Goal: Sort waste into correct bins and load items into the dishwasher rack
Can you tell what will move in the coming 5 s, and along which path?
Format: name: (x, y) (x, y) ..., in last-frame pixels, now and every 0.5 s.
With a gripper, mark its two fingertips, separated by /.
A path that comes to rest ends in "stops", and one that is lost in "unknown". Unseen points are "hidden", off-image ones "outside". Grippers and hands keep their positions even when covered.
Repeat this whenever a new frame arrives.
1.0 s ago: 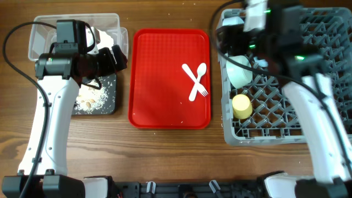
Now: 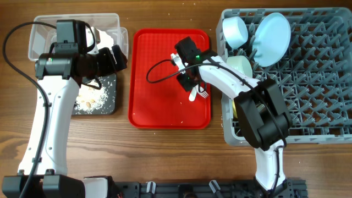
white plastic fork: (196, 80) (222, 78) (249, 81) (272, 105) (269, 113) hidden hidden hidden (269, 113) stops
white plastic spoon: (198, 81) (198, 81) (198, 81) (198, 81) (198, 81) (197, 81) (194, 83) hidden hidden (258, 83) (258, 83)
robot's right gripper: (184, 85)/(194, 77) (187, 88)/(188, 87) (267, 66)/(270, 67) (267, 91)/(280, 93) (216, 57)/(226, 57) (189, 83)/(199, 84) (193, 80)/(194, 80) (226, 78)/(228, 78) (273, 82)/(278, 82) (241, 68)/(273, 67) (247, 77)/(281, 69)

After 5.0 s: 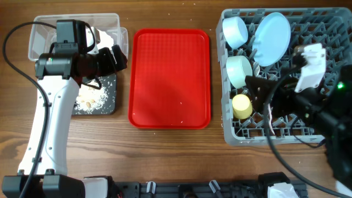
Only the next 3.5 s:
robot's left gripper: (100, 69)/(126, 59) (100, 69)/(126, 59) (100, 69)/(126, 59) (97, 62)/(123, 52) (92, 89)/(118, 85) (92, 106)/(117, 103) stops
robot's right gripper: (247, 77)/(281, 69) (233, 104)/(262, 94) (234, 108)/(263, 99) stops

